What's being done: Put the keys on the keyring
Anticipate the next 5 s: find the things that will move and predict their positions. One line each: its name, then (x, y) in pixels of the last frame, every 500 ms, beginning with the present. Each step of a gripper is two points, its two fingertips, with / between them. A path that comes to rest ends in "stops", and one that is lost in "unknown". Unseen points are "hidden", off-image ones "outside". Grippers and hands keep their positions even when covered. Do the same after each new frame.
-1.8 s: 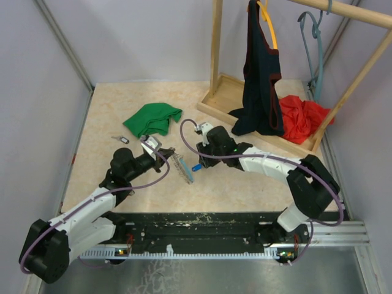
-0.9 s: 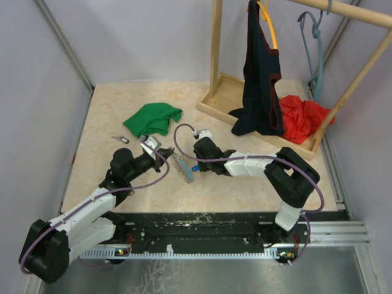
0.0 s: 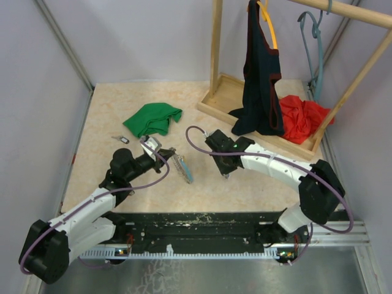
large keyring with blue handle: (183, 168) (183, 169) (184, 171) (185, 172) (185, 172) (185, 172) (186, 174) (190, 177) (192, 180) (193, 172) (193, 172)
key with blue tag: (225, 174) (221, 176) (217, 172) (217, 173) hidden hidden hidden (211, 165) (210, 163) (207, 161) (203, 161)
robot's left gripper: (174, 152)/(174, 152) (175, 153)/(175, 153) (176, 155)/(176, 155) (177, 156)/(177, 156) (178, 157)/(178, 157) (178, 157)/(178, 157) (178, 157)/(178, 157) (180, 158)/(180, 158) (186, 163)/(186, 163) (190, 158)/(190, 158) (192, 164)/(192, 164)
robot's right gripper: (225, 171)/(226, 171) (220, 173)/(220, 173) (212, 169)/(214, 166) (212, 168)/(215, 165) (214, 168)/(216, 166) (213, 167)/(215, 166) (213, 168)/(214, 168) (214, 168)/(214, 168) (206, 160)/(206, 160) (202, 158)/(202, 158) (199, 160)/(199, 159)

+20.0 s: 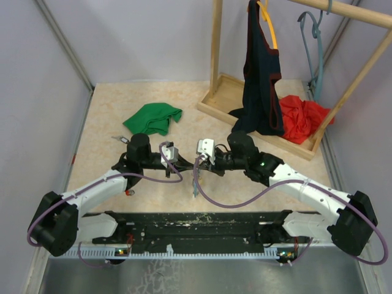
robot's left gripper: (196, 168)/(196, 168) (196, 167)/(196, 167) (197, 167)/(197, 167) (197, 166)/(197, 166) (197, 165)/(197, 165) (197, 162)/(197, 162) (196, 160)/(196, 160) (194, 160)/(194, 160) (192, 157)/(193, 157) (188, 157)/(191, 162) (191, 155)/(193, 164)

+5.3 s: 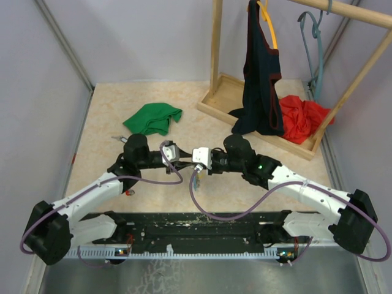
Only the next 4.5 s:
robot's left gripper: (194, 157)/(195, 163) (195, 159)/(196, 163) (196, 158)/(196, 158) (195, 151)/(195, 151) (196, 147)/(196, 147) (188, 133)/(190, 141) (197, 149)/(197, 157) (197, 152)/(197, 158) (196, 154)/(196, 154) (195, 154)/(195, 154)
robot's right gripper: (198, 162)/(198, 162) (198, 162)/(198, 161) (199, 160)/(199, 159) (197, 157)/(197, 157) (200, 152)/(200, 152) (198, 152)/(198, 151) (198, 152)/(198, 152) (197, 153)/(197, 152) (198, 152)/(198, 152) (201, 155)/(201, 154)

